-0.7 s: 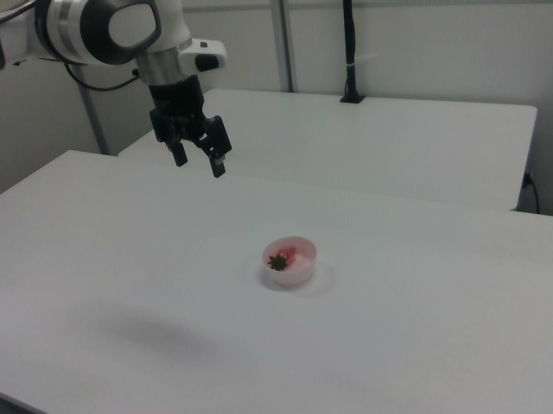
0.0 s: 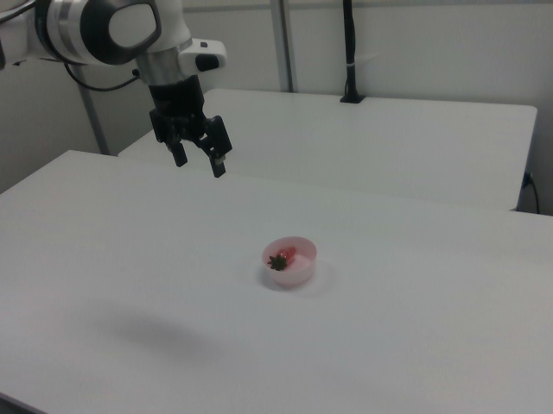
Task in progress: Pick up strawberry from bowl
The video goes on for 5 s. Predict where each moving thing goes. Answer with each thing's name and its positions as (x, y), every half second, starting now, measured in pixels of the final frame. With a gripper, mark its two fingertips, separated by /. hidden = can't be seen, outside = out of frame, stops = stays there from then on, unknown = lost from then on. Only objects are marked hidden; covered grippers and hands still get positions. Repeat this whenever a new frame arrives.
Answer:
red strawberry: (282, 258) (282, 258) (282, 258) (282, 258) (283, 256) (285, 254) (292, 248) (315, 248) (344, 277) (352, 289) (351, 292)
black robot gripper: (181, 164)/(219, 175) (211, 187)/(247, 199) (241, 210)/(274, 224) (266, 230)/(296, 245) (273, 236)/(297, 249) (279, 243)/(297, 254) (289, 243)/(304, 253) (309, 243)/(326, 251) (334, 272)/(355, 278) (324, 250)/(359, 259) (276, 217)/(317, 227)

